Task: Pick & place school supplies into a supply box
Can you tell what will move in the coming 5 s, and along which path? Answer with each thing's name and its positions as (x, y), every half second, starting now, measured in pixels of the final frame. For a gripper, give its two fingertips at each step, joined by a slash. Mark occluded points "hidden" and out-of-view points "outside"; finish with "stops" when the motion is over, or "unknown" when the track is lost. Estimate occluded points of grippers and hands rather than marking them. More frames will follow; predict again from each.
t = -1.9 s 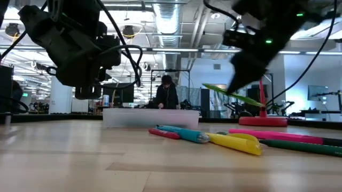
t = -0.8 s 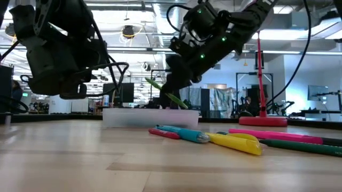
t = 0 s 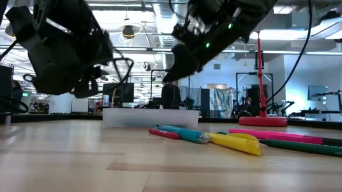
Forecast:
robot's left gripper: (106, 65)/(107, 73) (128, 40)/(128, 49) (151, 5)/(152, 14) outside (180, 63)/(173, 65) (172, 101)/(163, 104) (160, 118)/(149, 123) (160, 124)/(151, 129) (163, 124)/(154, 128) (162, 125)/(152, 128) (163, 130)/(152, 134)
robot's right gripper: (163, 81)/(165, 80) (194, 30)/(195, 30) (214, 9)/(215, 9) (226, 6)/(227, 5) outside outside/(267, 1) outside stops

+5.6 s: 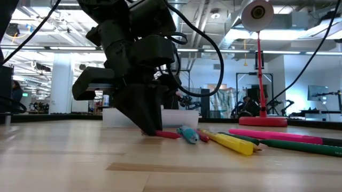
red crayon: (161, 134) (148, 132) (134, 131) (130, 101) (136, 102) hidden hidden hidden hidden hidden hidden
robot's left gripper: (155, 141)/(150, 143) (130, 147)/(128, 147) (119, 139)/(118, 139) (127, 102)/(126, 103) (137, 100)/(136, 101) (137, 104)/(133, 108) (138, 68)/(131, 69) (117, 49)/(110, 50) (110, 36)/(103, 36) (112, 31)/(105, 32) (113, 28)/(106, 30)
robot's right gripper: outside outside outside outside outside outside (273, 33)/(271, 36) (290, 78)/(287, 80) (326, 110)/(323, 111) outside outside

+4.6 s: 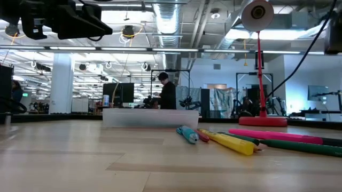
dark crayon: hidden hidden hidden hidden hidden (236, 87) (207, 85) (178, 83) (157, 88) (151, 98) hidden
robot's left gripper: (112, 30)/(105, 31) (113, 28)/(106, 30) (112, 29)/(106, 31) (113, 30)/(106, 31) (112, 32)/(106, 34) (112, 36)/(106, 37) (114, 46)/(111, 49) (113, 47)/(112, 49) (114, 47)/(112, 49) (114, 47)/(112, 50) (108, 51)/(102, 52)
robot's right gripper: outside outside outside outside (304, 98)/(304, 98) (218, 90)/(218, 90) (173, 88)/(173, 88) (165, 86)/(166, 86) (160, 91)/(160, 91) (154, 102)/(156, 102) (170, 106)/(173, 105)

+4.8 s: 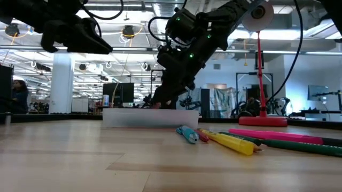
teal pen: (188, 134) (188, 134) (188, 134) (188, 134) (188, 134) (188, 134) (192, 134) (193, 134) (190, 133) (177, 133) (165, 132)
yellow pen: (227, 141) (227, 141) (227, 141) (227, 141) (227, 141) (227, 141) (227, 141) (227, 141) (237, 141) (240, 141) (240, 141)
wooden pencil: (234, 141) (234, 141) (234, 141) (234, 141) (234, 141) (234, 141) (234, 141) (234, 141) (243, 140) (246, 140) (246, 140)
green crayon: (304, 148) (304, 148) (304, 148) (304, 148) (304, 148) (304, 148) (304, 148) (304, 148) (306, 148) (309, 146) (310, 145)
robot's left gripper: (112, 49)/(110, 51) (106, 52)/(98, 52) (121, 63)/(112, 65) (151, 69)/(139, 73) (188, 119)/(175, 127) (192, 119)/(179, 127) (191, 124)/(178, 130) (185, 130)/(173, 136) (165, 140)/(156, 142) (139, 147)/(131, 148) (131, 147)/(120, 148)
robot's right gripper: (157, 101)/(161, 102) (172, 99)/(174, 97) (183, 89)/(183, 87) (225, 37)/(220, 39) (274, 4)/(263, 8) outside stops

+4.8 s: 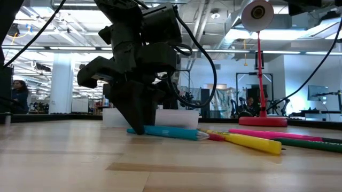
teal pen: (168, 132) (161, 132) (158, 132) (157, 132) (156, 132) (158, 132) (146, 128) (147, 114) (158, 89) (152, 96) hidden
robot's left gripper: (135, 147)/(125, 148) (123, 143)/(115, 143) (123, 136)/(107, 136) (150, 131)/(130, 131) (153, 143)/(136, 146) (148, 145)/(141, 146) (139, 136)/(134, 137) (142, 118)/(138, 119) (159, 85)/(158, 86) (149, 98)/(148, 100) (149, 95)/(146, 98)
robot's right gripper: outside outside outside outside outside outside outside outside outside outside/(280, 0) (268, 18)/(261, 25)

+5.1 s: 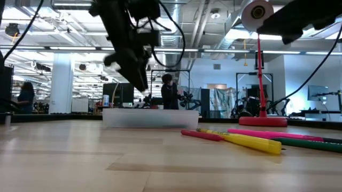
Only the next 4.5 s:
black pen: (309, 139) (309, 139) (309, 139) (309, 139) (309, 139) (309, 137) (308, 136) (301, 133) (290, 127) (279, 122)
robot's left gripper: (147, 89)/(144, 92) (127, 71)/(119, 71) (116, 64)/(108, 65) (118, 58)/(111, 60) (119, 58)/(111, 60) (118, 58)/(111, 60) (118, 58)/(111, 60) (117, 60)/(110, 62) (112, 67)/(104, 69) (114, 64)/(109, 68)
robot's right gripper: (264, 26)/(258, 32) (271, 73)/(267, 79) (281, 78)/(276, 85) (287, 114)/(285, 114) (286, 131)/(286, 130) (293, 137)/(293, 135) (314, 147)/(315, 145) (320, 144)/(319, 144) (314, 145)/(313, 145) (301, 139)/(300, 139)

